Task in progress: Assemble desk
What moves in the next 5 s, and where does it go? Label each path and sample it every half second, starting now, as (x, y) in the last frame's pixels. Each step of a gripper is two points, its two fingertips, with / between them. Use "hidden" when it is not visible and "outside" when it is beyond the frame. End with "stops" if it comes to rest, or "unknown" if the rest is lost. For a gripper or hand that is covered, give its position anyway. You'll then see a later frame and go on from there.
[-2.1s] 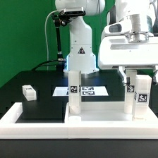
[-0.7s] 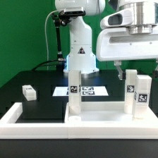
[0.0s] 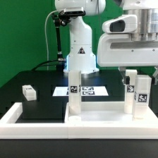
white desk leg: (142, 97) (139, 97) (140, 98) (143, 99) (142, 99) (142, 99) (142, 99) (141, 99) (140, 99) (141, 99) (143, 99)
robot gripper: (128, 84)/(154, 84) (131, 83)/(148, 85) (132, 83)/(145, 87) (137, 83)/(146, 88) (132, 83)/(157, 90) (128, 85)/(157, 87) (129, 86)/(156, 86) (132, 85)/(152, 86) (132, 85)/(146, 87) (135, 84)/(142, 88) (139, 84)/(145, 88)

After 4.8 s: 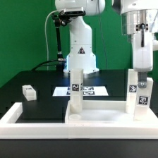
white desk leg: (143, 99) (142, 99) (141, 99) (140, 99) (139, 99) (137, 100) (137, 100) (137, 99) (137, 99) (137, 99) (138, 99)
white desk top: (107, 115) (107, 115) (106, 116) (106, 116) (106, 116) (104, 115) (103, 115) (104, 115) (104, 115) (104, 115) (106, 116)
robot gripper: (140, 83)/(142, 88) (136, 85)/(148, 88) (132, 87)/(154, 89) (129, 89)/(157, 89) (131, 88)/(149, 90) (135, 88)/(144, 93) (138, 86)/(147, 95) (132, 87)/(155, 90) (127, 88)/(157, 88) (127, 90)/(154, 89) (129, 89)/(147, 90)

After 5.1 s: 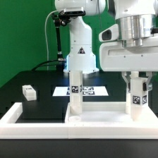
white desk leg: (139, 99) (139, 100) (138, 100) (134, 100) (129, 100) stops
white desk top: (106, 116) (106, 116) (105, 115) (102, 115) (100, 114) stops
white desk leg: (76, 92) (76, 92) (76, 91) (76, 90) (76, 89) stops
robot gripper: (130, 89)/(145, 91) (134, 88)/(142, 92) (134, 84)/(135, 90) (125, 77)/(123, 82) (117, 70)/(112, 74) (107, 65)/(101, 67) (99, 65)/(94, 66) (73, 63)/(74, 62) (56, 67)/(69, 63) (36, 71)/(55, 67) (29, 75)/(53, 70)

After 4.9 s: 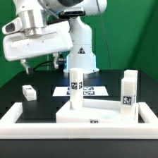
white desk leg: (29, 93) (29, 93) (29, 93) (29, 93) (29, 93) (29, 93) (29, 93) (30, 93) (31, 93) (32, 87) (30, 72)
robot gripper: (31, 74)/(54, 69) (23, 80)/(48, 76) (18, 86)/(43, 81) (21, 89)/(45, 84) (23, 90)/(45, 86) (21, 92)/(43, 87) (22, 95)/(42, 91) (25, 96)/(38, 93) (26, 96)/(38, 93) (27, 90)/(38, 88) (24, 75)/(36, 72)

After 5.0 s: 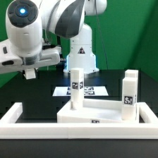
white desk leg: (30, 72) (33, 69) (39, 65) (45, 61) (49, 61) (59, 65) (69, 68) (68, 68) (67, 69) (69, 73) (70, 76)
robot gripper: (24, 75)/(36, 72) (25, 69)/(40, 67) (31, 62)/(46, 60) (37, 55)/(53, 53) (40, 53)/(56, 52) (50, 57)/(66, 56) (60, 60)/(76, 58) (59, 60)/(75, 58) (57, 60)/(74, 60) (59, 63)/(76, 63) (61, 66)/(77, 67)

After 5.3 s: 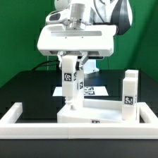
white desk leg: (129, 99) (129, 99) (129, 99) (128, 99) (127, 99) (127, 99) (127, 99) (127, 99) (127, 99) (127, 99) (134, 98)
white desk leg: (70, 79) (68, 84) (69, 89) (68, 91) (66, 93) (66, 93) (66, 93) (66, 93) (66, 93) (66, 93) (71, 94)
robot gripper: (62, 69)/(78, 70) (61, 74)/(76, 75) (61, 78)/(77, 80) (59, 79)/(78, 81) (55, 80)/(80, 83) (53, 80)/(81, 83) (55, 73)/(83, 75) (53, 76)/(80, 75) (52, 82)/(79, 81) (55, 83)/(83, 85) (64, 83)/(78, 85)

